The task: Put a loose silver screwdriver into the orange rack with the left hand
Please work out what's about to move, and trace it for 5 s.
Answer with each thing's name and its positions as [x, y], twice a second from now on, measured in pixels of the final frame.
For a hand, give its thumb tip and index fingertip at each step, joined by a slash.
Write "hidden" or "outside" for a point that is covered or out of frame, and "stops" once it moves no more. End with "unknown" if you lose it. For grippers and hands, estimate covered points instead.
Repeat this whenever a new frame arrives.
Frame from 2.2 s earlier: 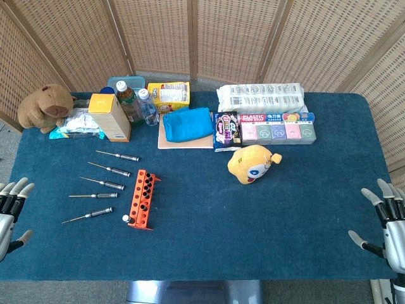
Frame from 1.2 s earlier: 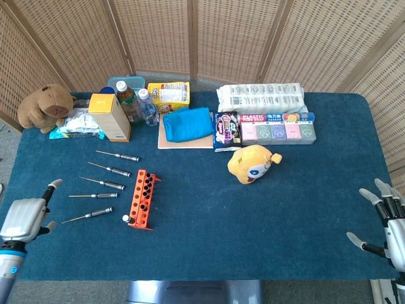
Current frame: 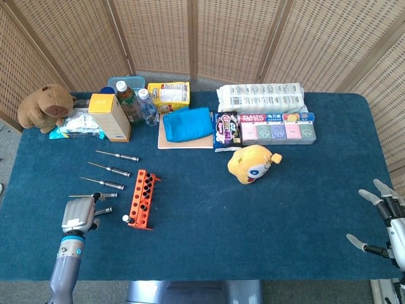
silver screwdriver: [94, 214] [94, 214] [94, 214] [94, 214] [94, 214] [95, 214] [96, 213] [95, 211] [92, 209] [86, 207] [91, 201]
left robot hand: [99, 220]/[104, 199] [101, 221]/[105, 201] [103, 219]/[108, 203] [104, 218]/[108, 206] [104, 217]/[109, 208] [103, 218]/[109, 210] [102, 218]/[109, 212] [101, 217]/[107, 213] [97, 216]/[102, 211] [90, 214]/[95, 208] [88, 210]/[94, 202]
right robot hand: [347, 235]/[359, 191] [344, 237]/[356, 192] [343, 237]/[354, 193] [344, 237]/[356, 192] [345, 235]/[357, 191] [344, 235]/[357, 191] [344, 236]/[356, 191] [343, 237]/[354, 192] [340, 239]/[349, 195] [336, 240]/[344, 196] [342, 234]/[352, 191]

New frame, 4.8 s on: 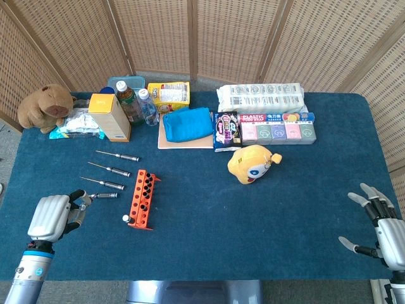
silver screwdriver: [83, 203] [103, 199] [108, 197] [105, 206] [104, 201] [111, 205] [113, 210] [116, 209] stops
left robot hand: [83, 212]/[88, 203] [97, 207]/[104, 201] [99, 202]/[106, 196] [96, 209]/[103, 203] [96, 205]/[103, 199] [103, 209]/[110, 204] [104, 213]/[111, 208] [107, 212]/[114, 208] stops
right robot hand: [339, 237]/[349, 194] [346, 229]/[356, 187] [349, 221]/[361, 181] [348, 220]/[362, 180] [349, 220]/[362, 180] [349, 221]/[362, 181] [350, 221]/[363, 180] [351, 220]/[365, 180] stops

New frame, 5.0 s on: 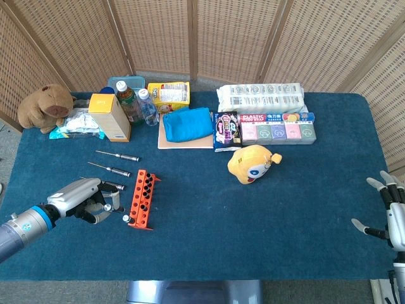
silver screwdriver: [117, 209] [118, 209] [121, 210] [125, 208] [128, 210] [129, 210] stops
left robot hand: [109, 212]/[116, 208] [111, 212]/[118, 208] [115, 213]/[122, 208] [118, 211]/[125, 206] [122, 212]/[129, 207] [124, 212]/[131, 208] [126, 211]/[133, 207] [127, 212]/[134, 209] [127, 213]/[134, 209] [120, 212]/[129, 198] [105, 209]/[118, 172]

